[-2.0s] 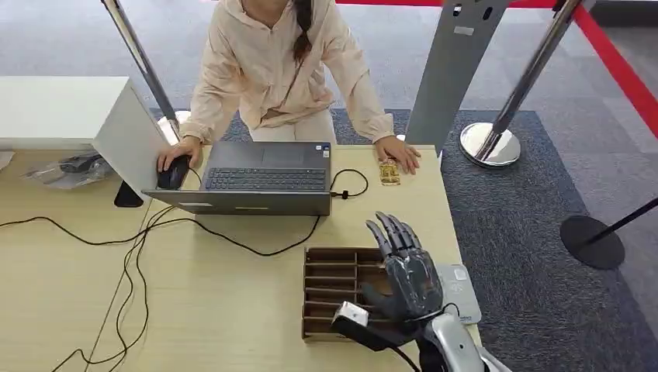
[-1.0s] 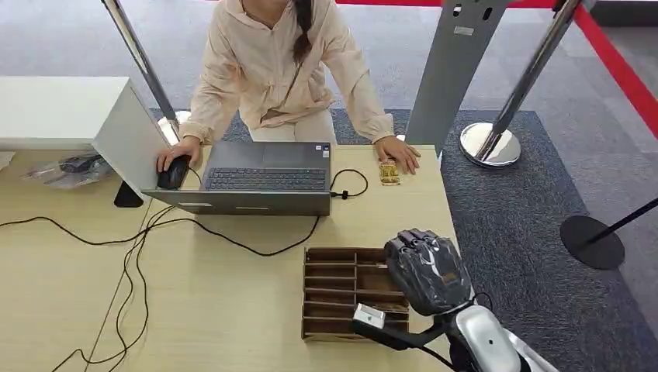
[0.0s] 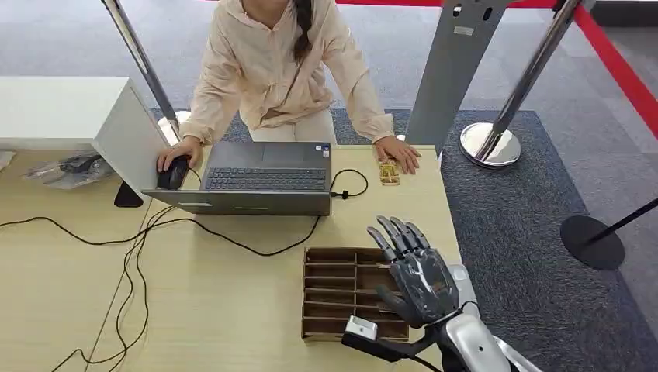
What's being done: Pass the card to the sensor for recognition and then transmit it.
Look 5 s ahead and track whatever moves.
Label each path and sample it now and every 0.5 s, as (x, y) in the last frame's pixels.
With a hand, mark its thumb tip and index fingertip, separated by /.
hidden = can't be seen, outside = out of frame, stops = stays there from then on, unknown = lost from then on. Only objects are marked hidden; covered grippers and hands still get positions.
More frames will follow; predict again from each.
robot hand: (379, 289)/(369, 229) (368, 292)/(358, 232) (360, 290)/(350, 236) (357, 287)/(347, 242) (357, 283)/(351, 249) (358, 282)/(353, 256) (358, 283)/(352, 261) (360, 282)/(355, 266) (362, 280)/(358, 268) (363, 279)/(360, 266) (371, 285)/(362, 257)

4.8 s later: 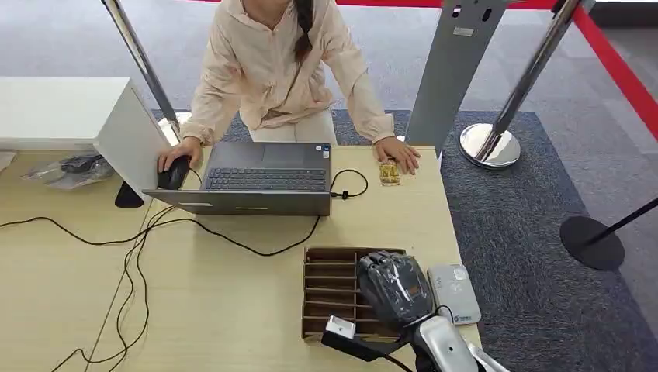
robot hand: (363, 278)/(361, 265) (383, 296)/(364, 245) (391, 299)/(368, 240) (406, 287)/(390, 222) (410, 295)/(398, 233) (406, 310)/(396, 253) (387, 326)/(375, 283) (372, 339)/(358, 305) (371, 337)/(360, 299) (370, 336)/(361, 292) (370, 334)/(363, 290)

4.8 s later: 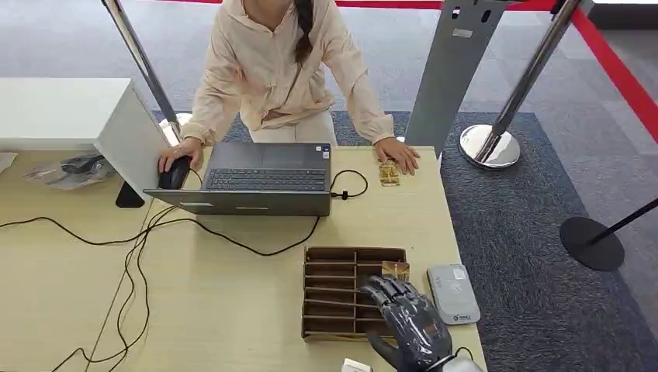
gold patterned card: (395, 288) (395, 288) (395, 288) (395, 288) (395, 288) (395, 288) (395, 289) (396, 291) (401, 293) (412, 297) (416, 299)
robot hand: (369, 335)/(362, 289) (372, 332)/(364, 291) (375, 330)/(369, 294) (378, 329)/(375, 300) (380, 326)/(377, 303) (382, 321)/(379, 304) (381, 317)/(379, 304) (378, 314)/(375, 300) (380, 300)/(376, 284) (391, 268)/(383, 249) (405, 219)/(399, 200)
human hand on the right: (383, 162)/(404, 174) (383, 162)/(404, 174) (383, 162)/(404, 174) (383, 162)/(404, 174) (383, 162)/(404, 174) (383, 162)/(404, 174) (383, 162)/(404, 174) (383, 162)/(404, 174) (383, 162)/(404, 174) (383, 162)/(404, 174) (393, 150)/(416, 164)

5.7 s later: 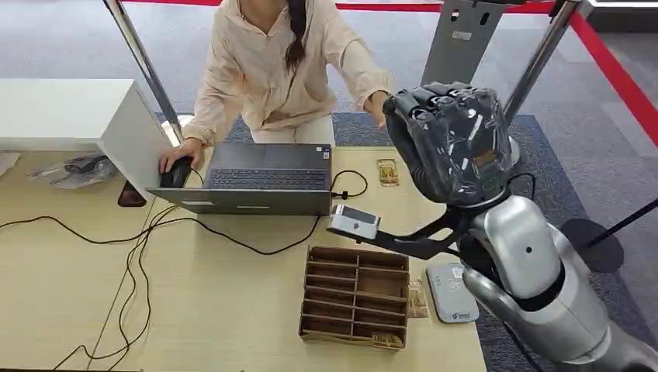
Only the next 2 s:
robot hand: (390, 119)/(388, 105) (374, 107)/(374, 92) (361, 97)/(362, 83) (356, 106)/(357, 78) (338, 127)/(347, 40)
human hand on the right: (380, 126)/(402, 128) (367, 119)/(387, 116) (356, 114)/(374, 109) (358, 125)/(378, 125) (371, 144)/(391, 155)

